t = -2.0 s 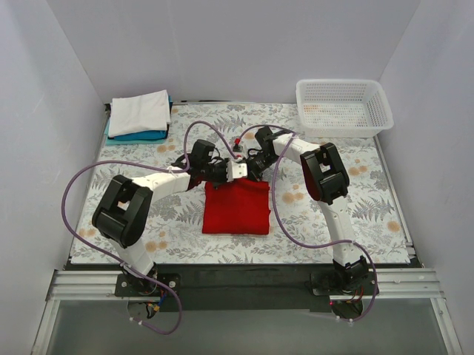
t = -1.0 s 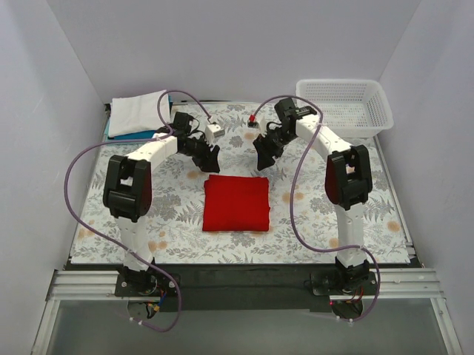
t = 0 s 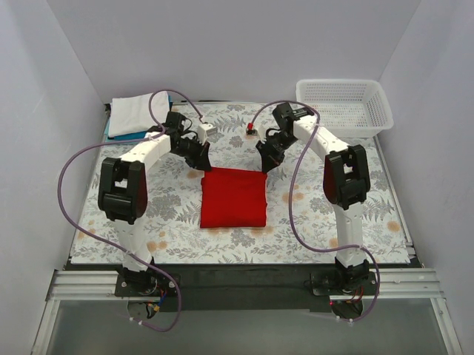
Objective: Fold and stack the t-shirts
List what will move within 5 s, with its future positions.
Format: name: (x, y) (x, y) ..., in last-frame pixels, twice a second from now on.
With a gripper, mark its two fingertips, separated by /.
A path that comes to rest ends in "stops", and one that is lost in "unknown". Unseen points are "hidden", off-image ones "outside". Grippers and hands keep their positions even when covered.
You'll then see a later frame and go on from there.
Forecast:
red folded t-shirt: (234, 197) (233, 191) (230, 186) (230, 186) (230, 186) (227, 186) (225, 187) (218, 184) stops
robot's left gripper: (211, 169)/(211, 170) (205, 170)/(205, 171) (195, 154)/(207, 157) (221, 197)/(230, 191) (210, 203)/(215, 191) (209, 162)/(216, 156) (208, 168)/(215, 159) (176, 155)/(191, 154) (148, 172)/(162, 163) (160, 193)/(172, 179) (162, 196)/(172, 180)
robot's right gripper: (263, 172)/(263, 172) (258, 163)/(258, 163) (256, 152)/(268, 142) (229, 198)/(235, 196) (253, 197)/(258, 206) (247, 149)/(253, 148) (243, 158)/(249, 160) (251, 144)/(262, 140) (197, 194)/(201, 179) (196, 217)/(197, 205) (196, 210)/(196, 209)

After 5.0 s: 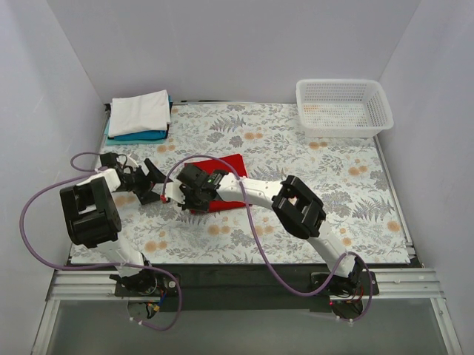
red folded t-shirt: (218, 183) (223, 174) (221, 177) (220, 175) (216, 175) (202, 140) (191, 125) (181, 114) (175, 105) (173, 98) (170, 96)
robot's left gripper: (162, 196)/(173, 181) (174, 197)/(180, 179) (193, 190)/(199, 172) (197, 175)/(199, 169) (199, 166)/(199, 164) (192, 127)/(194, 127) (183, 109)/(185, 108) (175, 96)/(177, 96) (172, 89)/(174, 89) (168, 82)/(170, 82) (165, 78)/(167, 78)
robot's right gripper: (196, 209)/(196, 209) (200, 194)/(200, 194) (195, 189)/(195, 189) (193, 182)/(193, 182) (191, 181)/(191, 180) (246, 157)/(253, 151) (250, 160)/(258, 154) (252, 164)/(259, 158) stops

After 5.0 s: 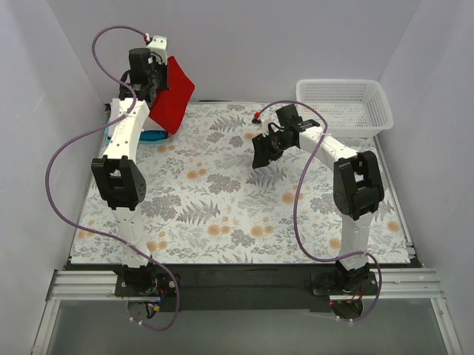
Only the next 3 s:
red folded t-shirt: (170, 95) (158, 95) (153, 100) (150, 106) (144, 111) stops
robot's left gripper: (164, 78)/(166, 78) (150, 77)/(152, 77) (144, 81)/(146, 81) (133, 90)/(134, 90) (109, 94)/(129, 96) (177, 93)/(199, 97) (174, 164)/(195, 164)
robot's right gripper: (253, 167)/(261, 161) (253, 167)/(261, 162) (254, 169)/(262, 163) (254, 172)/(263, 166) (257, 166)/(270, 159) (303, 133)/(322, 126) (303, 181)/(321, 173)

